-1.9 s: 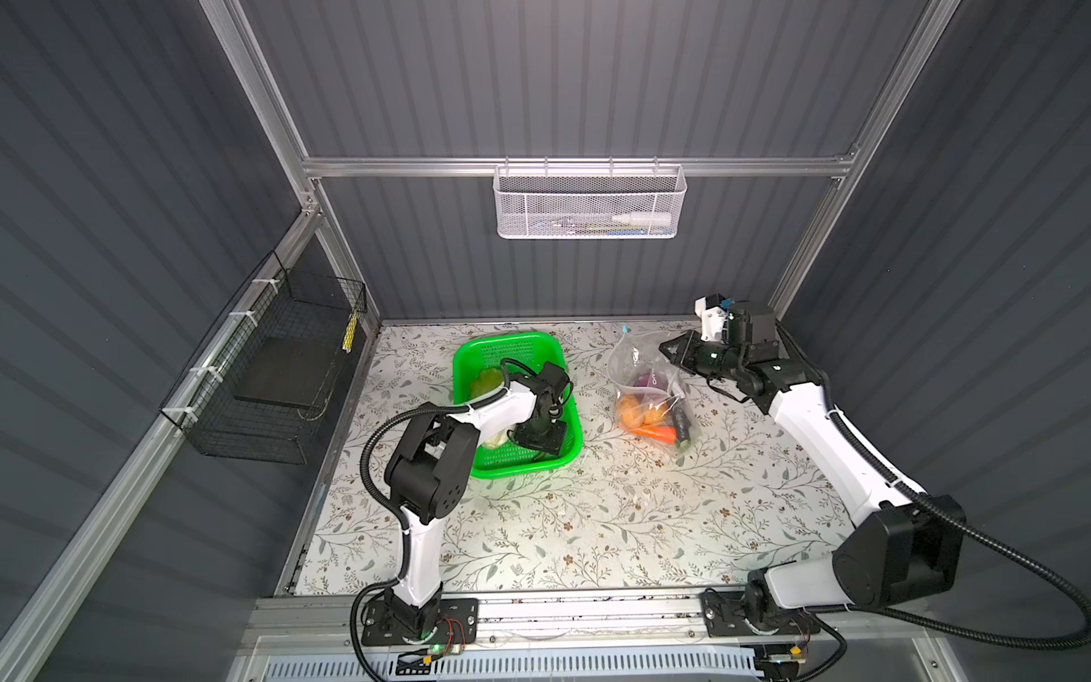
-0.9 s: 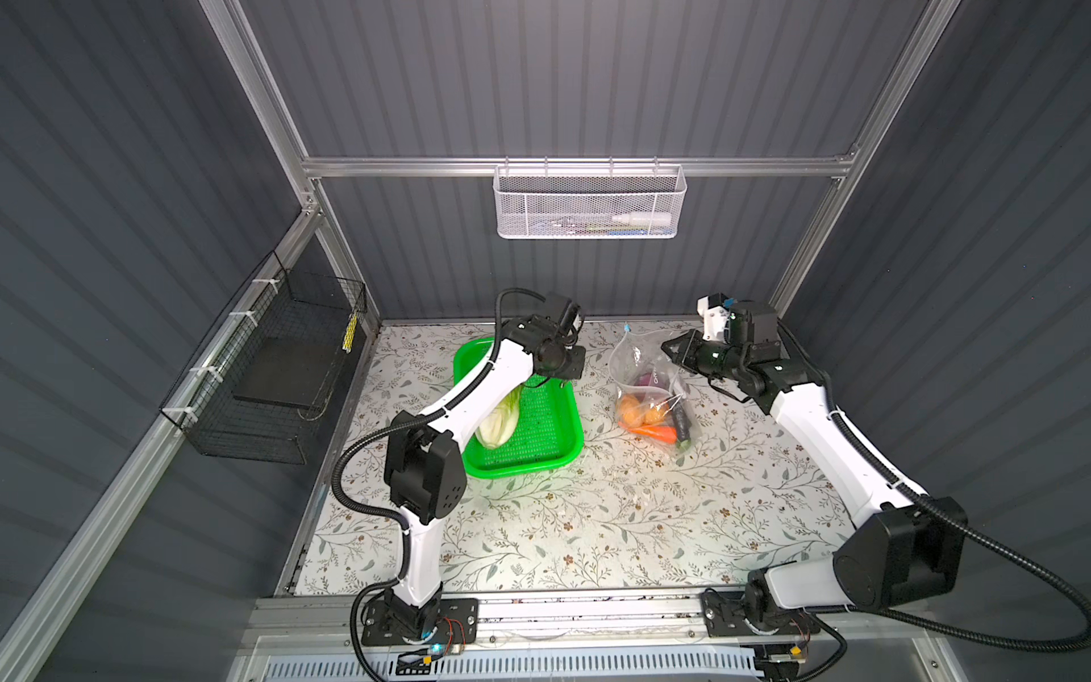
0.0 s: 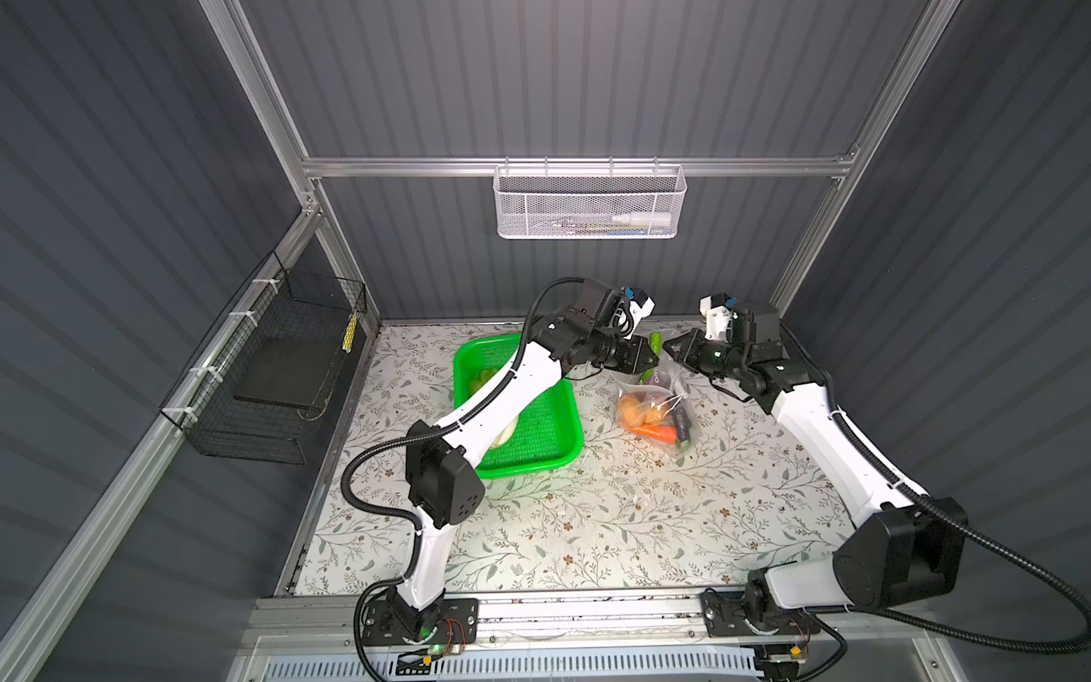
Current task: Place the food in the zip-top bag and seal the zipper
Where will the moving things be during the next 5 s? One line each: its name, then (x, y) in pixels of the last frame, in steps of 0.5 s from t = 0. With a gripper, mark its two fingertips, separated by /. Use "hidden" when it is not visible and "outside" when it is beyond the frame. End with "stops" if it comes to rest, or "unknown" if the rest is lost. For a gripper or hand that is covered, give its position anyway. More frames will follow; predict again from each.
napa cabbage: (496, 407) (496, 407) (496, 407) (496, 407) (496, 407) (496, 407) (496, 407) (496, 407) (496, 407) (503, 406) (523, 400)
slender green vegetable: (653, 355) (636, 402) (639, 407) (641, 409) (641, 409) (638, 413) (636, 436) stops
orange carrot: (653, 433) (653, 433) (653, 433) (653, 433) (651, 433) (629, 430) stops
robot's left gripper: (650, 359)/(656, 360) (630, 367)/(640, 368) (600, 349)/(635, 351) (595, 360)/(620, 358) (618, 359)/(619, 359) (621, 335)/(622, 334) (582, 336)/(619, 328) (491, 346)/(534, 339) (476, 398)/(518, 397) (480, 413)/(520, 415) (511, 403)/(550, 404)
robot's right gripper: (666, 343)/(666, 343) (666, 343)/(666, 343) (666, 343)/(666, 343) (666, 343)/(666, 343) (666, 345)/(666, 345) (690, 350)/(690, 350) (679, 354)/(679, 354) (672, 353)/(672, 353) stops

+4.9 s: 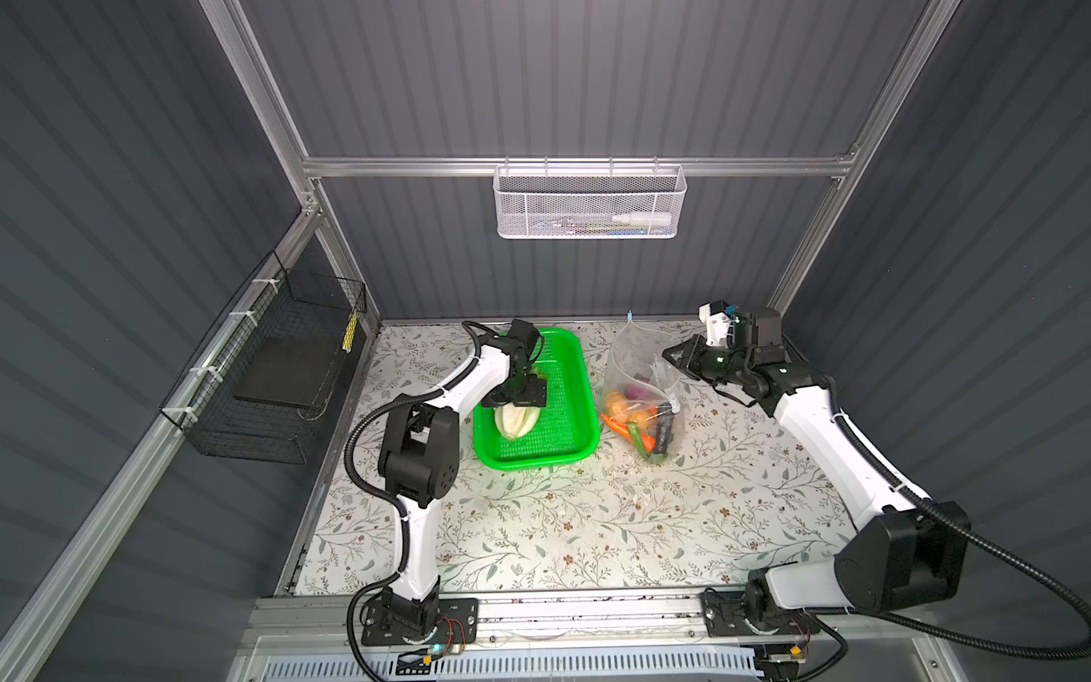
napa cabbage: (518, 401) (544, 399) (549, 401) (551, 402) (547, 401) (547, 401) (549, 358) (599, 314) (639, 283) (640, 302) (641, 321)
robot's left gripper: (499, 406)/(539, 405) (523, 396)/(563, 397) (517, 392)/(557, 388) (531, 402)/(569, 399) (532, 403)/(568, 404) (539, 402)/(561, 404) (540, 360)/(561, 359) (589, 288)/(609, 285) (628, 284)/(647, 282) (627, 320)/(646, 318) (632, 325)/(652, 323)

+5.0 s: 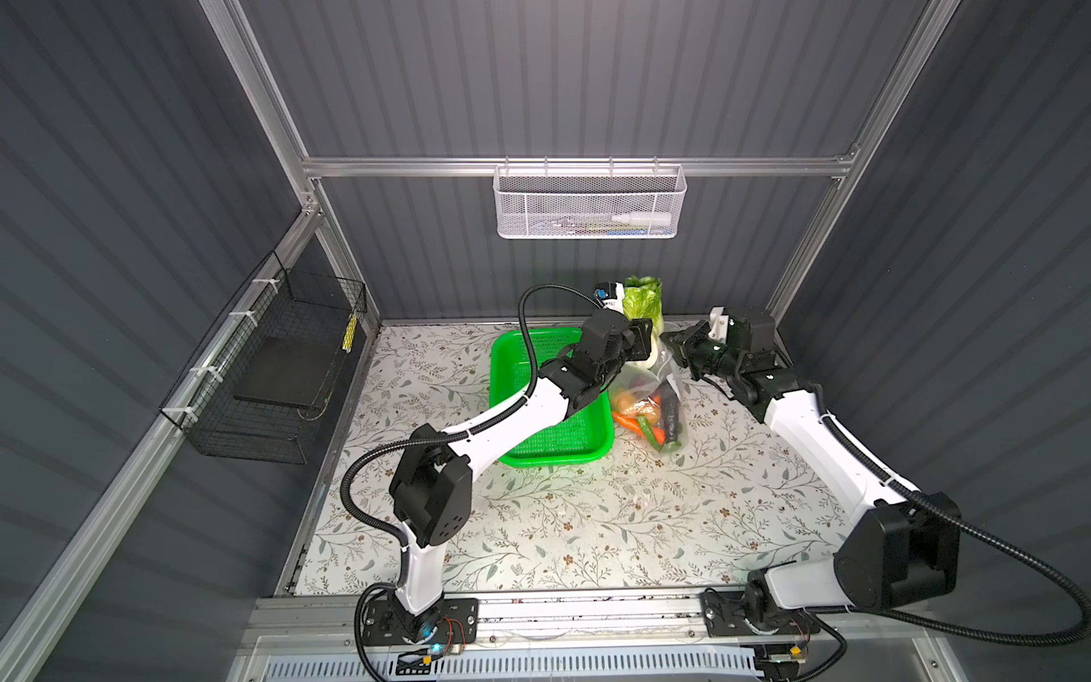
clear zip-top bag: (646, 394) (649, 397) (652, 401) (653, 403) (657, 406) (661, 406) (661, 406) (663, 406) (667, 406) stops
napa cabbage: (641, 321) (648, 343) (648, 346) (647, 350) (650, 360) (649, 368) stops
slender green vegetable: (648, 431) (655, 431) (653, 434) (653, 435) (664, 437) (674, 438) (675, 438) (676, 438) (678, 438) stops
orange carrot: (641, 428) (648, 430) (648, 431) (648, 431) (657, 433) (665, 435) (666, 435) (668, 435) (670, 435) stops
dark eggplant: (670, 413) (673, 411) (675, 412) (675, 414) (684, 415) (692, 416) (694, 416) (695, 416) stops
round orange vegetable: (626, 404) (627, 407) (627, 411) (626, 414) (633, 416) (639, 418) (639, 418) (640, 419) stops
robot's left gripper: (632, 325)/(652, 323) (635, 344)/(663, 343) (628, 347)/(666, 347) (630, 338)/(666, 338) (628, 349)/(660, 351) (613, 343)/(653, 342) (592, 345)/(627, 336) (608, 395)/(631, 373) (619, 383)/(629, 358) (631, 387)/(638, 367) (640, 392)/(645, 379)
robot's right gripper: (663, 334)/(663, 334) (664, 335)/(664, 335) (667, 337)/(667, 338) (663, 353)/(663, 353) (675, 355)/(675, 355) (675, 355)/(675, 355) stops

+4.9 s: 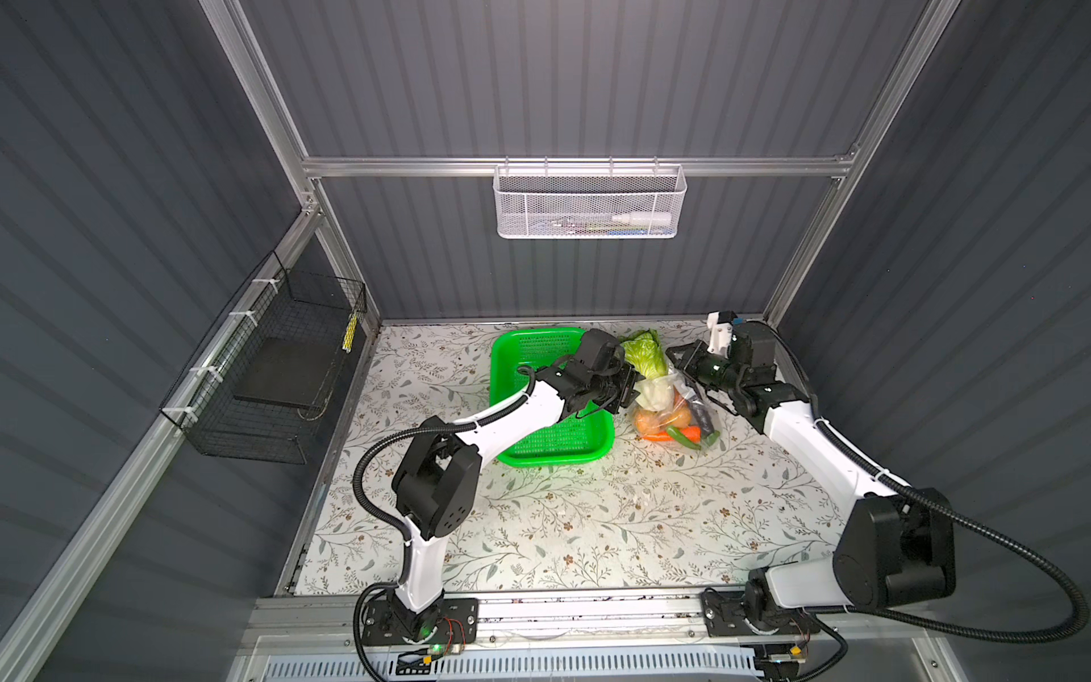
clear zip-top bag: (672, 407) (677, 406) (678, 405) (678, 404) (679, 404) (680, 404) (679, 403) (677, 402) (669, 402) (646, 403) (648, 397)
napa cabbage: (648, 370) (651, 373) (651, 373) (649, 373) (649, 374) (648, 376) (647, 375) (645, 371) (641, 365) (637, 345) (649, 332)
slender green vegetable: (684, 438) (694, 437) (696, 436) (696, 436) (696, 436) (698, 436) (698, 435) (696, 433) (685, 435) (648, 447) (643, 444)
orange carrot: (675, 435) (684, 433) (685, 433) (685, 433) (686, 433) (688, 433) (688, 432) (687, 430) (679, 430) (649, 437) (647, 434)
dark eggplant: (701, 414) (709, 413) (712, 413) (713, 413) (713, 412) (714, 411) (713, 410) (712, 408) (703, 408) (673, 417) (675, 415)
round orange vegetable: (646, 421) (655, 423) (656, 423) (656, 423) (657, 423) (659, 423) (659, 422) (657, 420) (650, 418) (624, 411) (627, 401)
robot's left gripper: (640, 392)/(644, 378) (638, 396)/(640, 390) (637, 398)/(642, 382) (642, 386)/(643, 383) (642, 389)/(646, 376) (631, 397)/(637, 378) (640, 397)/(645, 376) (648, 390)/(649, 386) (629, 360)/(629, 359) (620, 355)/(620, 355) (633, 325)/(634, 325)
robot's right gripper: (669, 349)/(669, 349) (669, 350)/(669, 350) (661, 356)/(661, 356) (660, 354)/(660, 354) (660, 355)/(660, 355) (660, 355)/(660, 355) (660, 350)/(660, 350) (660, 347)/(660, 347) (658, 347)/(658, 347) (660, 351)/(660, 351) (678, 326)/(678, 326)

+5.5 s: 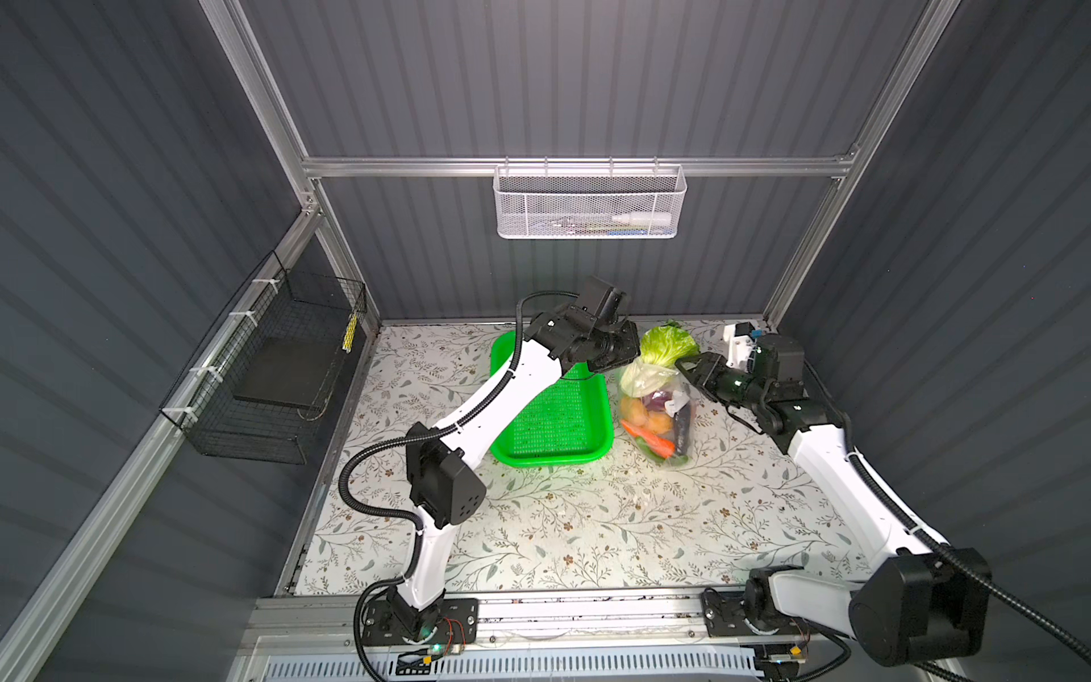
green plastic basket: (551, 397) (551, 397) (550, 397) (549, 397) (547, 397) (540, 396) (535, 394) (530, 392) stops
clear zip-top bag: (656, 413) (648, 413) (648, 419) (648, 424) (647, 422) (643, 418) (640, 421) (638, 424) stops
napa cabbage: (656, 358) (653, 368) (658, 376) (657, 385) (653, 385) (646, 390) (641, 400) (635, 409) stops
dark eggplant: (682, 428) (672, 428) (668, 432) (668, 435) (668, 437) (666, 438) stops
round orange vegetable: (632, 411) (624, 413) (624, 419) (622, 425) (621, 428) (617, 430) hidden hidden hidden hidden hidden
robot's left gripper: (635, 352)/(636, 352) (640, 356)/(641, 356) (638, 383)/(638, 383) (633, 386)/(633, 386) (627, 385)/(628, 385) (619, 397)/(620, 398) (609, 418)/(610, 419) (600, 436)/(600, 436) (598, 438)/(599, 438) (595, 433)/(596, 433) (594, 415)/(595, 415)
robot's right gripper: (678, 361)/(686, 367) (706, 341)/(718, 355) (698, 361)/(708, 375) (696, 374)/(707, 387) (688, 372)/(696, 383) (669, 365)/(676, 375) (676, 367)/(683, 378) (664, 379)/(672, 387) (648, 385)/(655, 393) (651, 383)/(651, 383) (661, 360)/(669, 368)

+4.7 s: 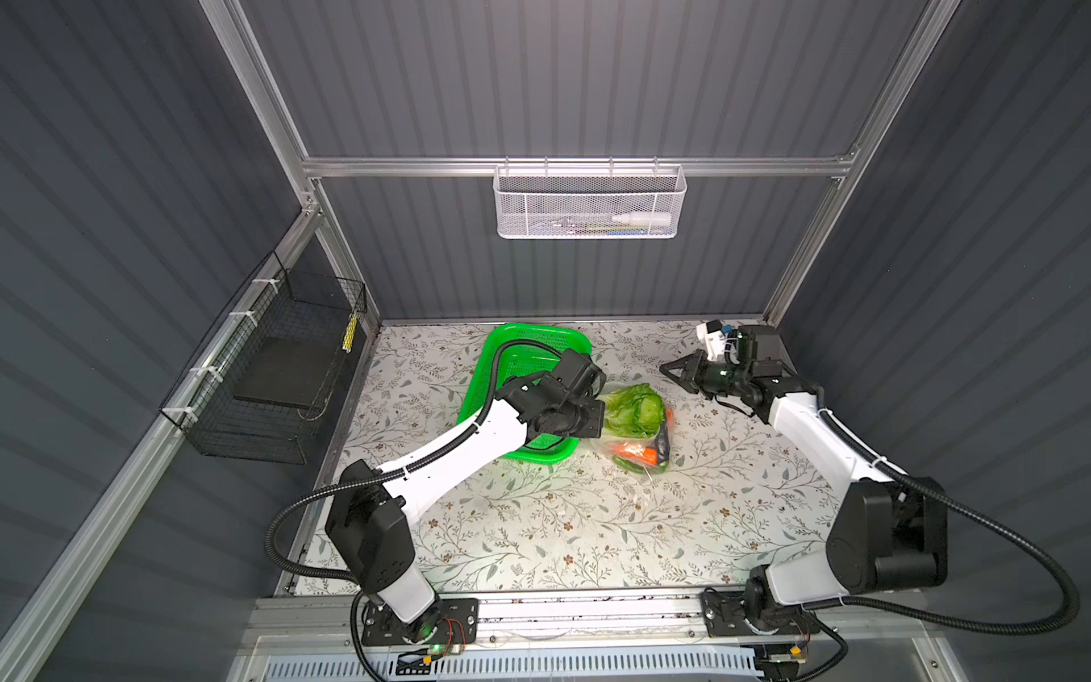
robot's left gripper: (593, 423)/(594, 423) (589, 429)/(590, 429) (593, 429)/(594, 429) (593, 429)/(594, 429) (591, 423)/(592, 423) (630, 377)/(631, 377) (621, 410)/(622, 410) (602, 415)/(603, 415) stops
robot's right gripper: (662, 368)/(662, 368) (652, 366)/(662, 377) (632, 370)/(641, 379) (626, 384)/(630, 388) (659, 375)/(659, 375) (681, 362)/(681, 362) (673, 360)/(688, 378) (687, 390)/(699, 408) (675, 383)/(682, 403) (664, 385)/(670, 400) (669, 391)/(669, 393)

